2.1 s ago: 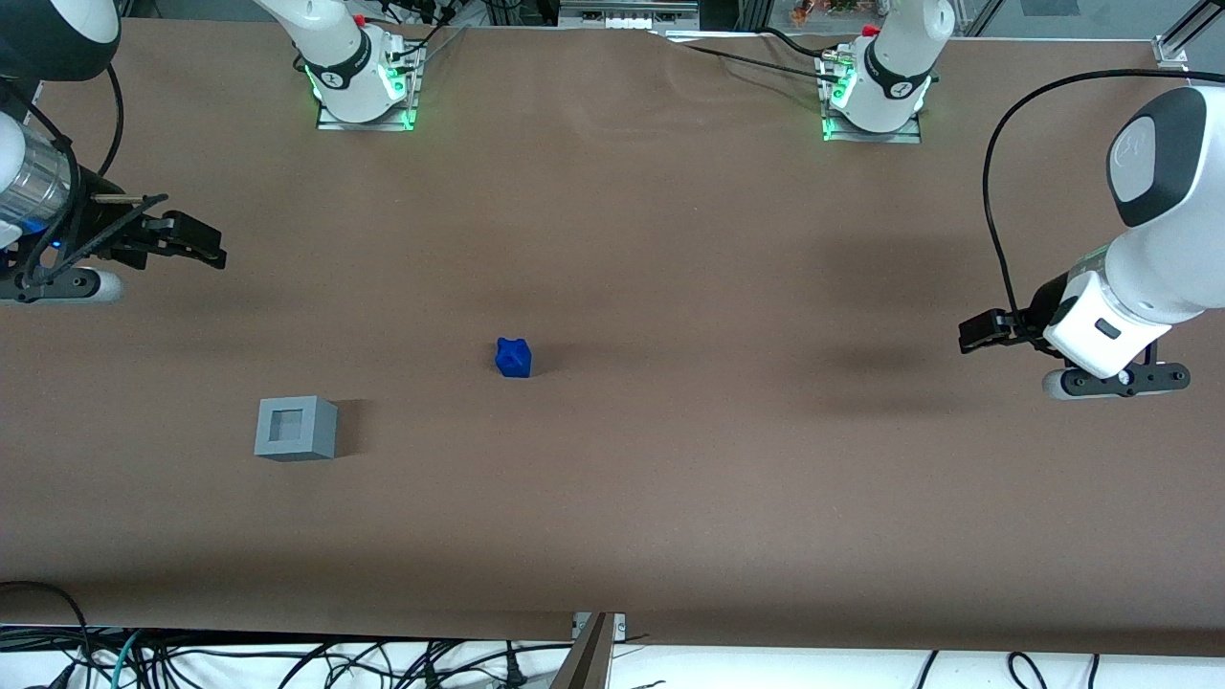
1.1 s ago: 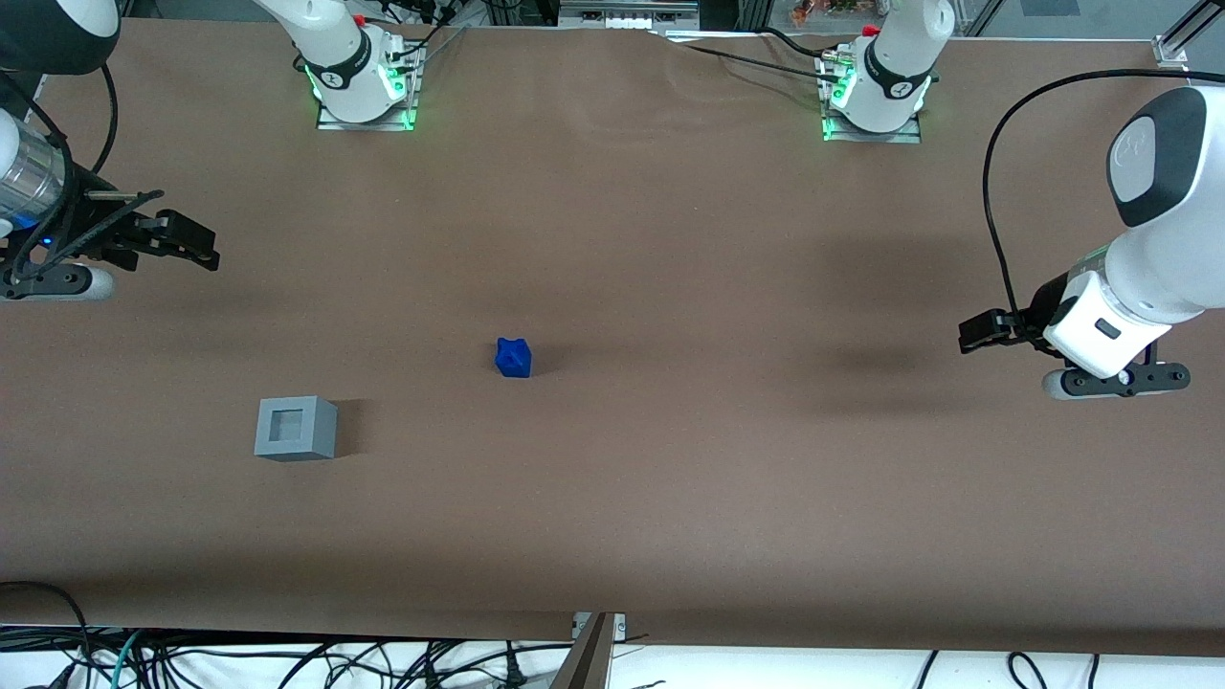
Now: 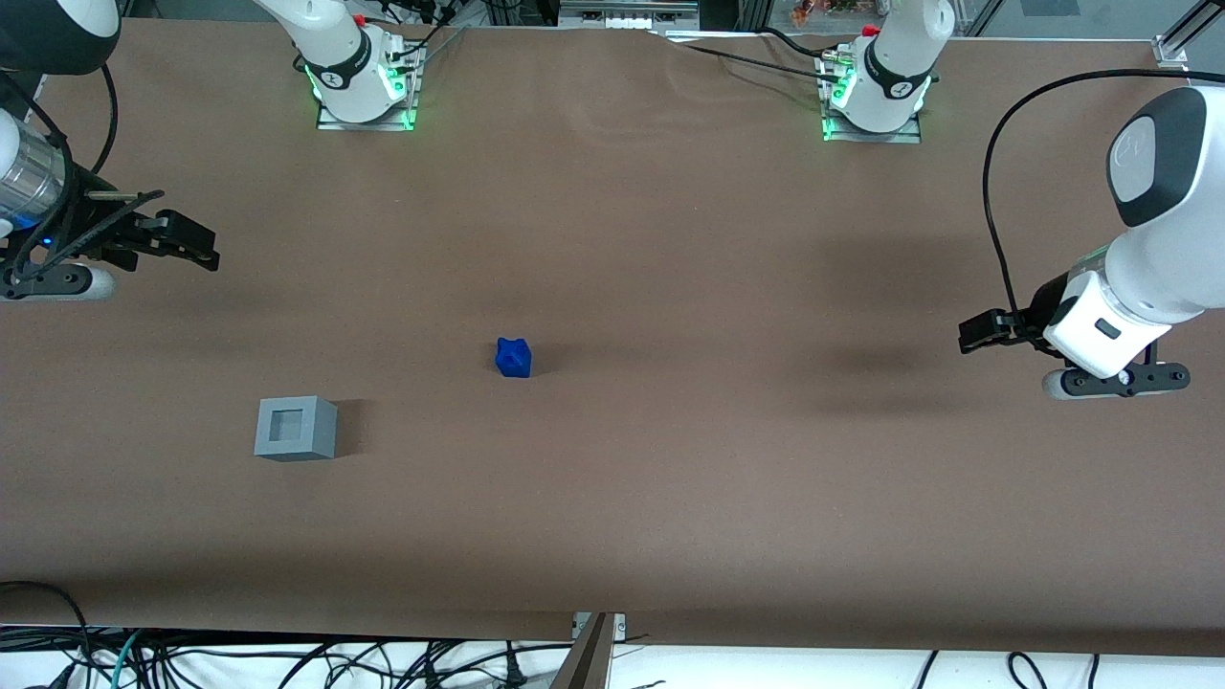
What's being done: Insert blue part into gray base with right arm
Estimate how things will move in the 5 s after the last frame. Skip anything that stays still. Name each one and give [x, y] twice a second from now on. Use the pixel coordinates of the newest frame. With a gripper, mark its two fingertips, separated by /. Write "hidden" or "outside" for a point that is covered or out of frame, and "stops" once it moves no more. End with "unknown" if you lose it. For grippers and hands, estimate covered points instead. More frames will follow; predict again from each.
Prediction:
blue plastic part: [513, 358] [513, 358] [513, 358] [513, 358] [513, 358] [513, 358] [513, 358] [511, 358] [452, 374] [345, 396] [287, 405]
gripper: [138, 265]/[212, 264] [143, 266]/[217, 265] [218, 292]/[287, 290] [396, 335]/[454, 343] [479, 350]/[529, 362] [486, 349]/[534, 361] [491, 347]/[534, 356] [498, 353]/[525, 358] [448, 368]/[477, 370] [325, 391]/[356, 389] [226, 401]/[257, 399]

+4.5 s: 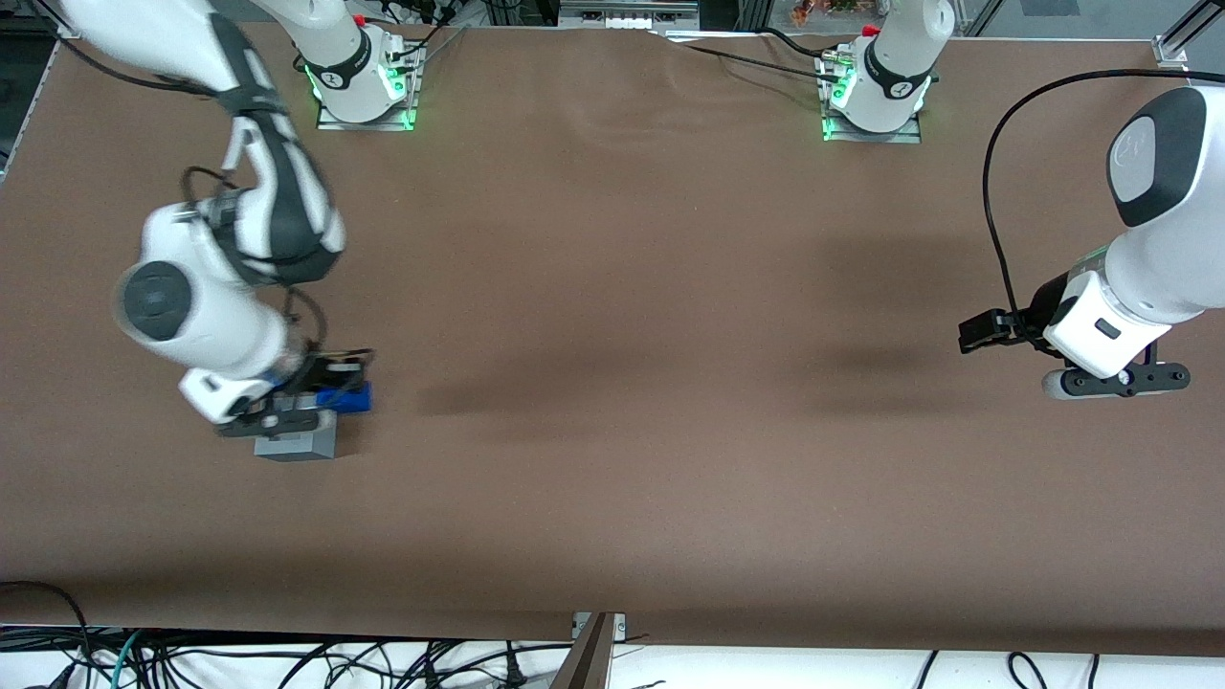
blue plastic part: [344, 396] [287, 405] [264, 412] [271, 417] stops
gripper: [324, 391]/[356, 389] [226, 401]/[257, 399] [244, 412]/[274, 410] [252, 416]/[281, 413] [252, 418]/[282, 415] [256, 422]/[285, 419] [251, 423]/[290, 420] [230, 424]/[288, 419] [152, 324]/[223, 317] [138, 284]/[211, 277] [133, 268]/[206, 261]

